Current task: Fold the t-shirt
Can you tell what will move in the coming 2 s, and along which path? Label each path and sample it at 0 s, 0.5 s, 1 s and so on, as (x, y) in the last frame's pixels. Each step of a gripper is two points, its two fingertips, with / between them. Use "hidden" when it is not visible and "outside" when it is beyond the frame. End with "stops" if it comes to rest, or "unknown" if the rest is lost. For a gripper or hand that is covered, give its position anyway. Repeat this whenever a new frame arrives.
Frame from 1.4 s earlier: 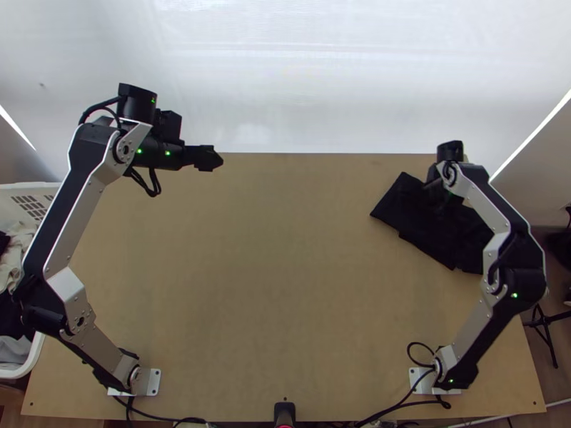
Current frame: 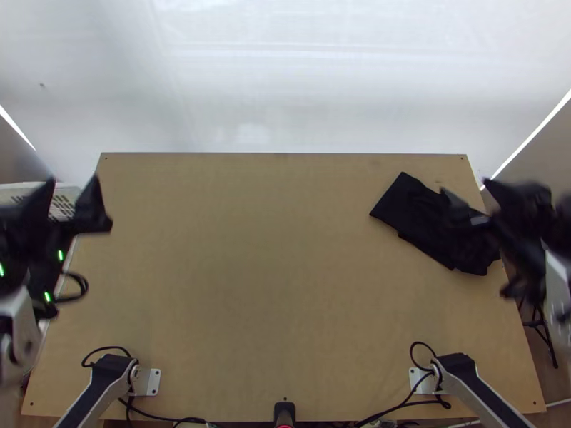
robot's left gripper: (57, 176)/(103, 173) (44, 245)/(89, 236) (79, 255)/(116, 246) (112, 258)/(147, 257) (118, 259)/(152, 259)
robot's right gripper: (435, 187)/(481, 176) (447, 239)/(492, 234) (420, 250)/(460, 245) (409, 258)/(446, 254) (407, 259)/(444, 255)

